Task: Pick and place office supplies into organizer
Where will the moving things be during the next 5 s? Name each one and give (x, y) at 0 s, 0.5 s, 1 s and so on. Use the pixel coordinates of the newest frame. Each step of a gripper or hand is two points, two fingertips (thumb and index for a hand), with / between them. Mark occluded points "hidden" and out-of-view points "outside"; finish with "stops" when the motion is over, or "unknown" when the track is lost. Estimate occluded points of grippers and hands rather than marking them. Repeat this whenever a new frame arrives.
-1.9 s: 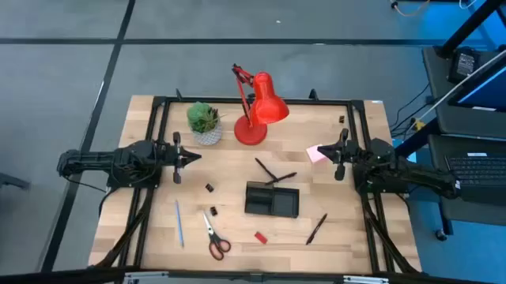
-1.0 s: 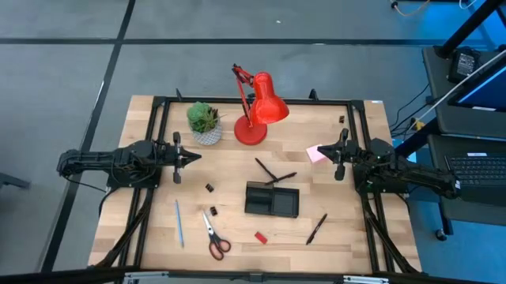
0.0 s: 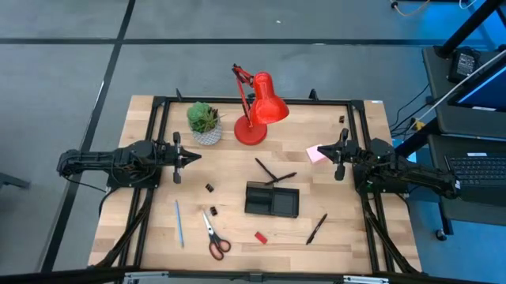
robot's left gripper: (201, 156)/(202, 156) (202, 156)/(202, 156) (201, 156)/(202, 156) (202, 156)/(202, 156) (202, 156)/(202, 156) (202, 156)/(202, 156) (201, 156)/(201, 156) (201, 156)/(202, 156) (201, 154)/(201, 154) (201, 153)/(201, 155) (200, 145)/(201, 150)
robot's right gripper: (318, 150)/(318, 148) (318, 149)/(318, 148) (318, 150)/(318, 148) (318, 149)/(318, 148) (318, 149)/(318, 148) (318, 149)/(318, 147) (317, 150)/(318, 148) (317, 150)/(318, 148) (317, 152)/(318, 145) (321, 136)/(323, 130) (323, 119)/(328, 117)

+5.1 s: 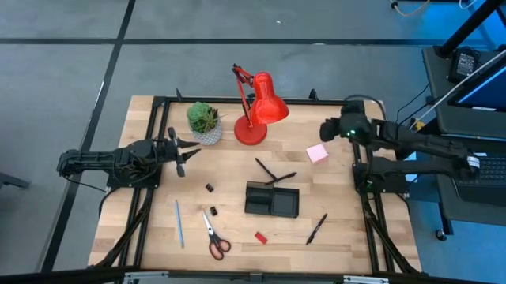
robot's right gripper: (326, 120)/(331, 119) (339, 123)/(344, 123) (339, 121)/(350, 120) (337, 123)/(347, 123) (338, 124)/(348, 124) (342, 118)/(352, 119) (340, 115)/(350, 117) (342, 119)/(352, 120) (340, 115)/(348, 118) stops

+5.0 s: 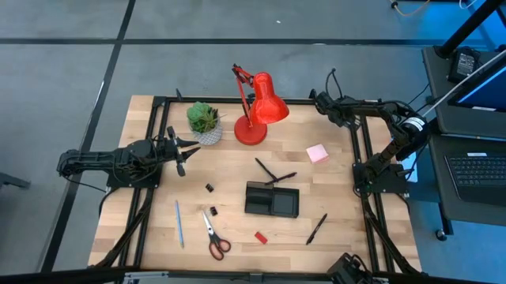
human hand: outside outside outside outside (342, 282)/(339, 280) (342, 282)/(339, 278) outside (340, 280)/(335, 271) stops

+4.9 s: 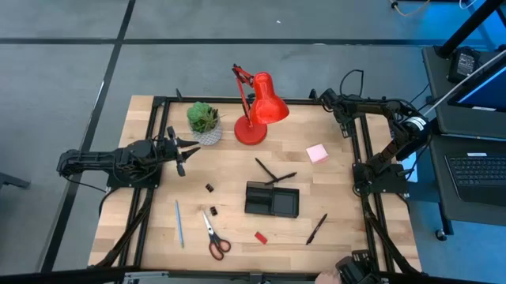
human hand: (341, 279)/(336, 270) (341, 281)/(336, 272) (339, 282)/(335, 275) (337, 282)/(333, 277) (335, 282)/(332, 280) outside outside outside outside outside outside
robot's right gripper: (345, 115)/(347, 123) (346, 119)/(347, 123) (347, 121)/(347, 123) (343, 123)/(344, 125) (336, 118)/(337, 119) (319, 113)/(319, 113) (311, 114)/(311, 114) (304, 112)/(305, 112) (303, 114)/(303, 114) (286, 121)/(286, 121) (270, 136)/(270, 136)

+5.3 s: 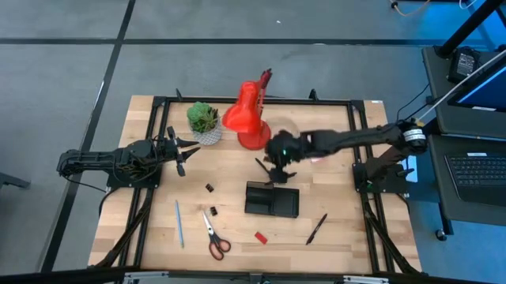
robot's right gripper: (266, 160)/(266, 160) (262, 192)/(262, 192) (257, 206)/(257, 206) (257, 209)/(257, 209) (258, 210)/(258, 210) (258, 211)/(258, 209) (254, 218)/(254, 216) (252, 232)/(252, 226) (252, 241)/(253, 232) (257, 241)/(260, 233) (260, 243)/(264, 236)

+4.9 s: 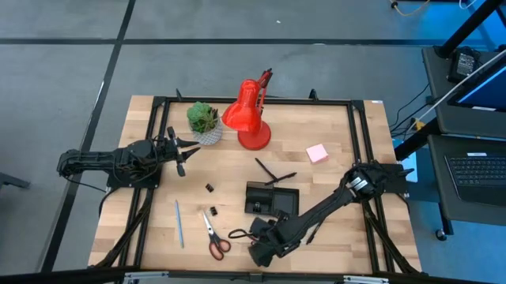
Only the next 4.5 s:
robot's right gripper: (263, 240)/(267, 233) (255, 242)/(260, 233) (253, 245)/(259, 234) (257, 241)/(260, 233) (258, 241)/(261, 234) (259, 241)/(262, 235) (260, 239)/(261, 236) (258, 238)/(260, 235) (256, 220)/(256, 216) (258, 205)/(259, 202)

